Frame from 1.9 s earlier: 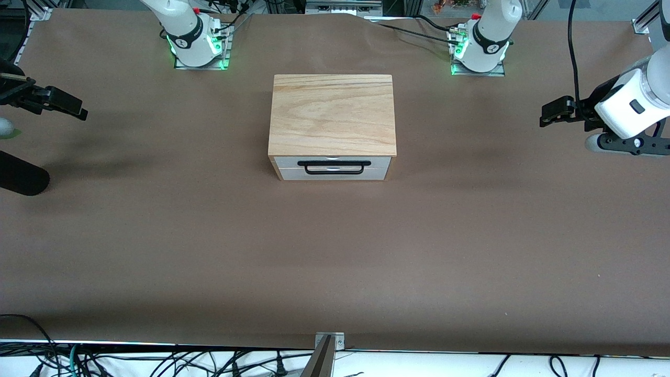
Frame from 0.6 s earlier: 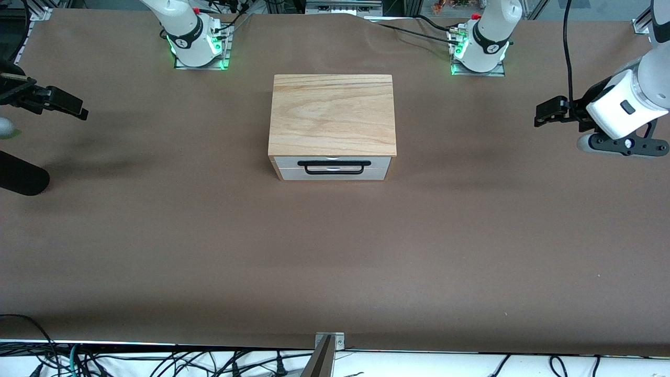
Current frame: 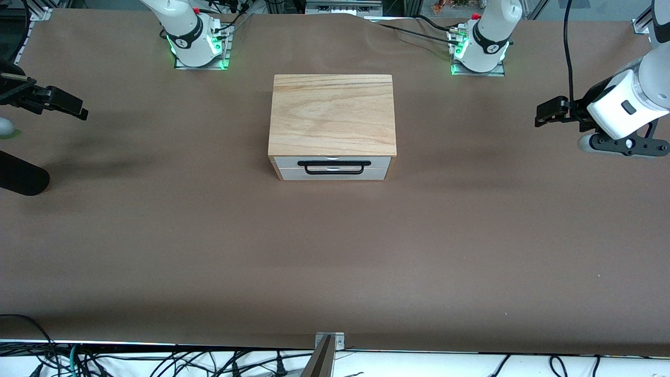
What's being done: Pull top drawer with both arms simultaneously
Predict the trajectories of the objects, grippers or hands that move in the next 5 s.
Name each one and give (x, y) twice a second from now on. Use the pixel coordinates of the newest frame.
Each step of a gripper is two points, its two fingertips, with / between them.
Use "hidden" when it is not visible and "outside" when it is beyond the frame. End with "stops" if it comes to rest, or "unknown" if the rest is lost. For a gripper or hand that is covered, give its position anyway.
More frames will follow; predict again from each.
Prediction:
robot's left gripper: (537, 122)/(578, 127) (538, 122)/(579, 127) (522, 133)/(560, 138) (462, 159)/(489, 164) (414, 175)/(431, 186) (394, 185)/(401, 195) (372, 174)/(376, 185) (356, 169)/(360, 181) (352, 171)/(354, 176) stops
robot's right gripper: (43, 111)/(84, 116) (43, 111)/(84, 116) (44, 111)/(85, 116) (80, 121)/(114, 124) (159, 147)/(177, 141) (222, 174)/(229, 167) (285, 185)/(287, 176) (304, 183)/(307, 170) (308, 183)/(310, 171) (309, 187)/(310, 176) (313, 191)/(314, 179)

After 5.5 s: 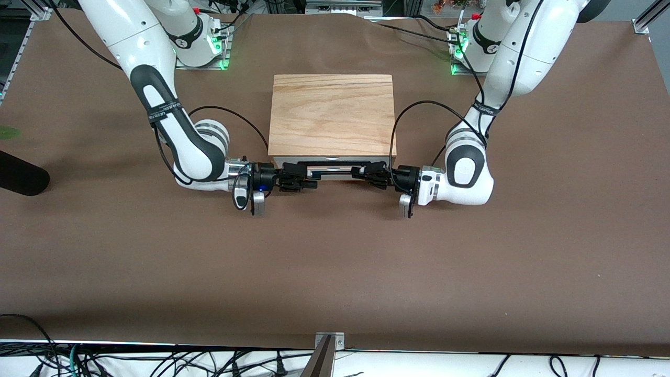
white-fronted wooden drawer with black handle: (332, 127) (332, 127) (332, 127) (332, 127) (332, 127) (332, 127) (332, 127) (331, 138) (330, 152) (330, 159) (330, 163)
robot's left gripper: (351, 171)/(352, 174) (351, 171)/(352, 174) (351, 171)/(352, 174) (351, 171)/(352, 174) (351, 171)/(352, 174) (351, 171)/(352, 174) (351, 171)/(352, 174) (351, 186)/(351, 189) (351, 202)/(352, 204) (350, 212)/(351, 214) (349, 217)/(350, 220)
robot's right gripper: (317, 184)/(321, 176) (323, 181)/(325, 175) (324, 180)/(326, 177) (325, 178)/(325, 177) (321, 179)/(322, 174) (322, 174)/(323, 171) (322, 175)/(322, 172) (321, 189)/(321, 186) (320, 205)/(320, 202) (319, 214)/(319, 211) (318, 219)/(318, 217)

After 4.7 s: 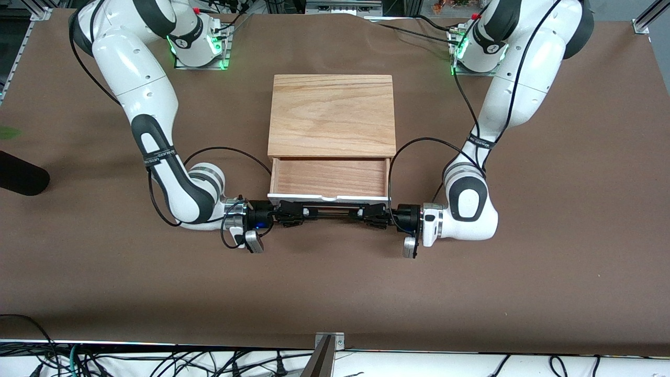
robot's left gripper: (350, 214)/(350, 216) (349, 217)/(350, 220) (360, 224)/(362, 229) (363, 222)/(367, 232) (379, 220)/(387, 229) (420, 204)/(434, 220) (469, 198)/(493, 219) (524, 190)/(559, 213) (569, 173)/(613, 190) (577, 155)/(621, 160) (566, 148)/(609, 151)
robot's right gripper: (318, 216)/(318, 213) (318, 219)/(318, 217) (303, 232)/(302, 225) (299, 234)/(298, 222) (278, 232)/(284, 220) (235, 218)/(252, 204) (166, 210)/(193, 198) (102, 216)/(136, 208) (66, 182)/(104, 175) (78, 170)/(115, 168) (85, 146)/(120, 148)

